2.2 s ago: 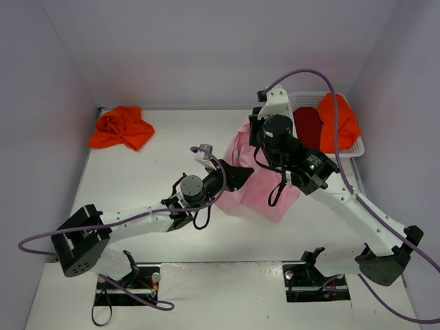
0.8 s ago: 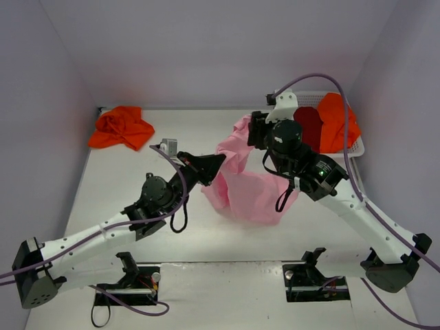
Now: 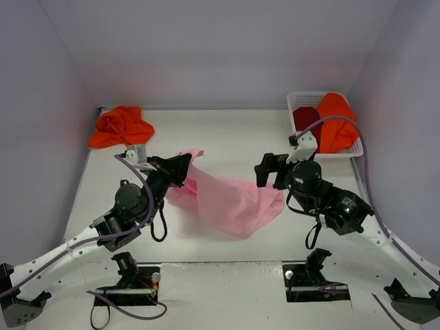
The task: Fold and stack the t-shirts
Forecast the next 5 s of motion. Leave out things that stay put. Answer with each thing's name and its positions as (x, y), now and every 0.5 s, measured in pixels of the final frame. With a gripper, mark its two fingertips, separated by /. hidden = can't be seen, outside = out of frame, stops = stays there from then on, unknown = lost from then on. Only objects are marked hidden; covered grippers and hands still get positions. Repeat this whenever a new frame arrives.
pink t-shirt: (224, 199) (223, 200) (222, 200) (221, 200) (220, 200) (219, 200) (219, 201) (218, 201) stops
left gripper: (191, 154)/(191, 157) (190, 154)/(190, 157) (189, 155)/(189, 158) (188, 155)/(188, 158) (186, 156)/(187, 158) (185, 156)/(186, 159) (184, 156)/(185, 159) (183, 157)/(183, 159) (182, 157)/(182, 160) stops
right gripper: (255, 168)/(269, 155) (254, 169)/(268, 157) (252, 170)/(266, 158) (251, 171)/(264, 160) (250, 172)/(262, 161) (248, 173)/(261, 162) (247, 174)/(259, 164) (246, 175)/(257, 165) (244, 176)/(255, 166) (243, 177)/(253, 168) (242, 178)/(252, 169)

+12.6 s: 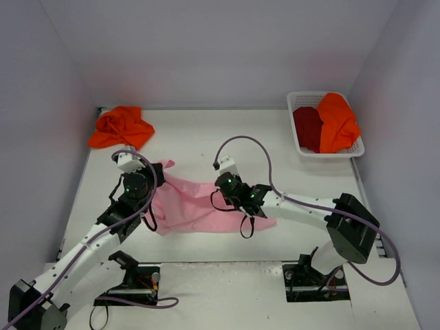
pink t-shirt: (201, 205) (200, 194) (199, 185) (193, 188) (219, 198) (259, 209) stops
left gripper: (162, 164)/(164, 166) (146, 153)/(148, 156) (130, 145)/(132, 148) (103, 153)/(105, 156) (67, 160)/(70, 162) (104, 156)/(108, 157) (183, 172)/(185, 175) (222, 194)/(223, 196) (250, 212)/(250, 215) (250, 207)/(254, 216) (250, 203)/(257, 216)
right gripper: (221, 192)/(224, 190) (238, 170)/(240, 169) (253, 151)/(255, 150) (258, 157)/(260, 156) (272, 160)/(274, 158) (274, 159)/(276, 157) (274, 157)/(276, 155) stops

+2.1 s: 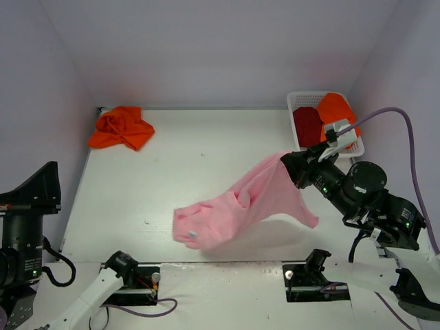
pink t-shirt: (242, 205) (265, 210) (264, 210) (264, 209) (264, 209) (263, 209) (262, 209) (262, 209) (261, 208) (256, 203) (245, 198)
left gripper: (53, 162)/(57, 162) (122, 153)/(127, 155) (200, 179)/(201, 181) (230, 199)/(231, 202) (250, 211)/(251, 215) (250, 206)/(255, 216) (251, 202)/(259, 216) (258, 202)/(264, 216) (259, 199)/(264, 212) (239, 187)/(241, 194) (207, 176)/(207, 179)
right gripper: (280, 159)/(283, 157) (272, 159)/(274, 157) (274, 157)/(276, 154) (275, 155)/(277, 153) (275, 155)/(278, 152) (275, 155)/(277, 152) (274, 155)/(276, 152) (272, 154)/(274, 151) (272, 154)/(274, 151) (278, 156)/(280, 154) (281, 159)/(283, 157)

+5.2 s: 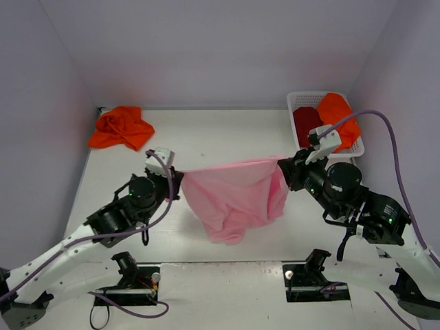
pink t-shirt: (234, 197) (201, 199) (188, 200) (193, 206) (171, 220) (144, 238) (143, 242) stops
left gripper: (183, 173)/(183, 175) (149, 167)/(149, 170) (132, 165)/(132, 168) (121, 176)/(122, 179) (93, 188)/(95, 191) (85, 190)/(87, 193) (101, 185)/(103, 188) stops
right gripper: (277, 162)/(279, 160) (259, 176)/(261, 174) (253, 182)/(255, 180) (261, 178)/(263, 176) (299, 165)/(301, 162) (320, 156)/(322, 153) (286, 165)/(293, 156) (219, 179)/(231, 165) (169, 188)/(180, 184) (159, 193)/(170, 190) (150, 206)/(161, 204)

